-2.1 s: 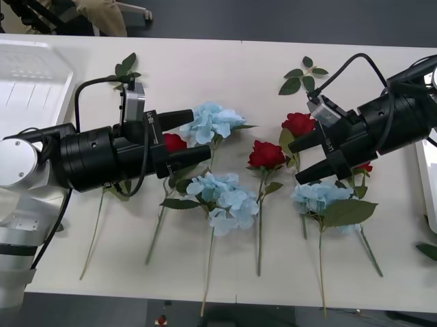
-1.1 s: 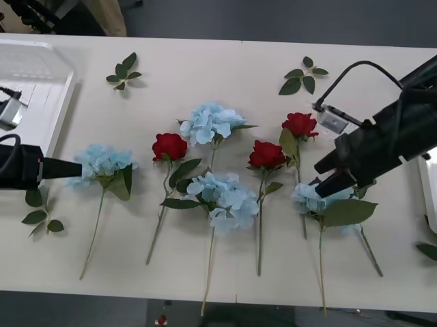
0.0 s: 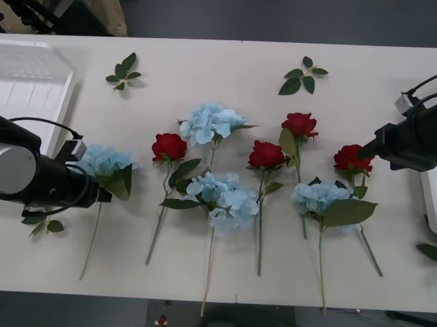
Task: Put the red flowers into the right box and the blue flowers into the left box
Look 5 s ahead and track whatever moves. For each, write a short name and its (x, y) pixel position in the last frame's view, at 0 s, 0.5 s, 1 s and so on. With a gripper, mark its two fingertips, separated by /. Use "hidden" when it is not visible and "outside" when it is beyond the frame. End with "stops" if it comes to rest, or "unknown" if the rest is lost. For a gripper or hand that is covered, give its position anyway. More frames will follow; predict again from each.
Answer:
blue hydrangea: (102, 189) (104, 191) (98, 190) (78, 165) (54, 155) (30, 149) (11, 143) stops
red rose: (357, 191) (357, 191) (357, 191) (357, 191) (359, 189) (362, 187) (370, 174) (392, 131) hidden hidden hidden
robot's left gripper: (108, 198)/(74, 196) (119, 204)/(88, 199) (106, 201)/(99, 200) (87, 180)/(87, 180) outside outside outside (22, 97)/outside (113, 145)/(85, 127) (159, 178)/(130, 161) (173, 178)/(143, 163)
robot's right gripper: (360, 155)/(388, 165) (338, 177)/(365, 181) (334, 183)/(361, 186) (331, 185)/(357, 187) (339, 178)/(355, 179) (349, 179)/(350, 179) (360, 161)/(361, 161) (393, 110)/(394, 110) outside outside outside

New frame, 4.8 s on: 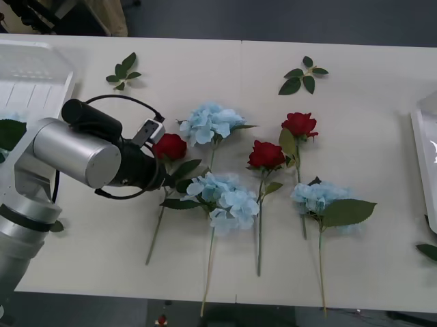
red rose: (171, 181) (171, 181) (167, 180) (195, 135) (222, 89) (251, 54) (289, 58) (305, 59) stops
robot's left gripper: (170, 179)/(140, 163) (173, 180)/(144, 165) (171, 184)/(158, 176) (160, 162)/(159, 162) (176, 85)/(176, 84) (266, 55)/(265, 54) (305, 61)/(304, 61) stops
robot's right gripper: outside outside outside (387, 138)/(426, 134) (361, 174)/(397, 178) (361, 215)/(396, 222) (355, 227)/(391, 233) (368, 197)/(393, 191) (361, 191)/(376, 162) (326, 187)/(344, 155) (286, 181)/(303, 147)

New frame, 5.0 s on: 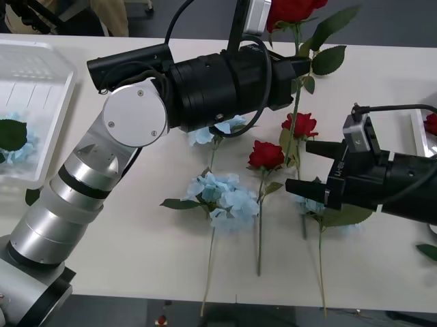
red rose: (305, 59) (305, 59) (305, 60) (307, 61) (314, 64) (341, 70) (407, 73) hidden hidden hidden hidden
robot's left gripper: (308, 61)/(307, 61) (308, 61)/(307, 61) (308, 61)/(307, 61) (308, 61)/(307, 61) (325, 68)/(292, 54) (321, 61)/(283, 47) (197, 68)/(174, 71) (191, 142)/(164, 145) (210, 140)/(180, 141) (219, 158)/(190, 151) (226, 154)/(206, 147)
robot's right gripper: (286, 181)/(303, 147) (252, 158)/(273, 129) (230, 148)/(249, 123) (239, 136)/(240, 135) (240, 134)/(241, 133) (285, 148)/(285, 148) (405, 152)/(406, 152) outside outside outside outside

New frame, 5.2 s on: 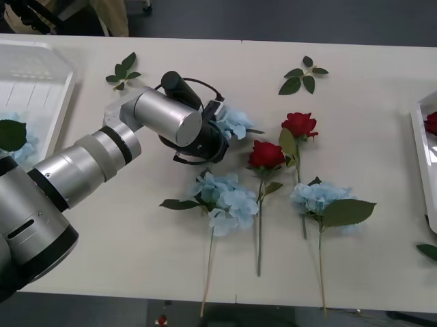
blue hydrangea: (218, 141) (203, 119) (108, 52) (12, 63) (9, 93) (13, 98) stops
robot's left gripper: (220, 152)/(210, 149) (201, 130)/(201, 129) (82, 60)/(82, 60) outside outside (18, 103)/outside (104, 91)/(81, 80) (165, 171)/(141, 158) (202, 246)/(179, 230) (221, 250)/(195, 236) (230, 232)/(206, 222)
robot's right gripper: outside (412, 177)/outside (364, 213)/(402, 207) (319, 234)/(354, 227) (310, 235)/(344, 220) (302, 241)/(332, 222) (309, 242)/(340, 226) (318, 250)/(351, 237) (319, 245)/(341, 237) (320, 241)/(330, 236) (321, 230)/(321, 229)

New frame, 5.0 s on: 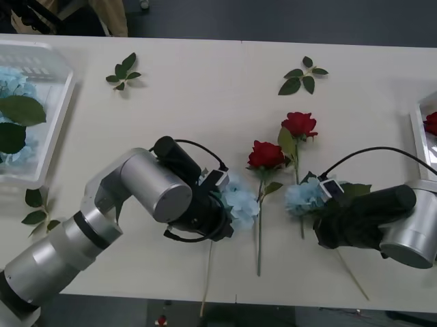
blue hydrangea: (326, 218) (314, 205) (303, 183) (295, 160) (292, 143) (291, 131) (289, 108) (287, 102) (284, 100) (277, 97) (274, 96)
robot's left gripper: (230, 232)/(206, 222) (219, 229)/(211, 224) (213, 225)/(212, 225) (214, 225)/(210, 222) (230, 226)/(200, 209) (210, 178)/(179, 156) (223, 164)/(196, 136) (250, 181)/(226, 158) (279, 186)/(253, 164) (277, 166)/(268, 160) (275, 164)/(275, 164)
robot's right gripper: (321, 230)/(321, 229) (305, 217)/(305, 216) (295, 193)/(295, 193) (281, 172)/(281, 172) (279, 159)/(279, 158) (280, 154)/(280, 153) (275, 129)/(275, 128) (272, 128)/(272, 128) (270, 124)/(270, 124) (261, 126)/(261, 126) (261, 126)/(261, 125)

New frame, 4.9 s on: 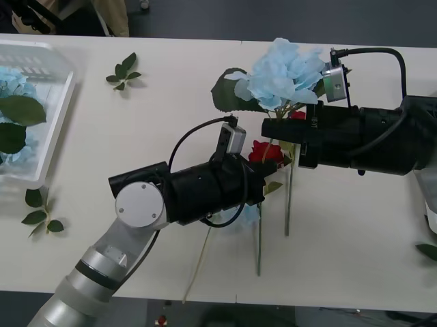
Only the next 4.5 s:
blue hydrangea: (15, 99) (15, 99) (15, 99) (15, 99) (15, 100) (15, 103) (15, 108) (14, 112) stops
blue hydrangea: (277, 97) (259, 90) (143, 58) (27, 50) (6, 48) (6, 65) (8, 77) (10, 86) stops
robot's left gripper: (275, 164)/(275, 164) (271, 162)/(271, 162) (180, 136)/(179, 136) (30, 126)/(30, 126) outside outside outside outside (14, 92)/outside (115, 153)/(87, 140)
robot's right gripper: (261, 126)/(261, 125) (258, 138)/(265, 116) (263, 149)/(270, 120) (290, 150)/(303, 147) (300, 135)/(326, 149) (287, 137)/(322, 141) (268, 149)/(302, 148) (270, 146)/(302, 147) (266, 150)/(298, 150) (269, 142)/(299, 142)

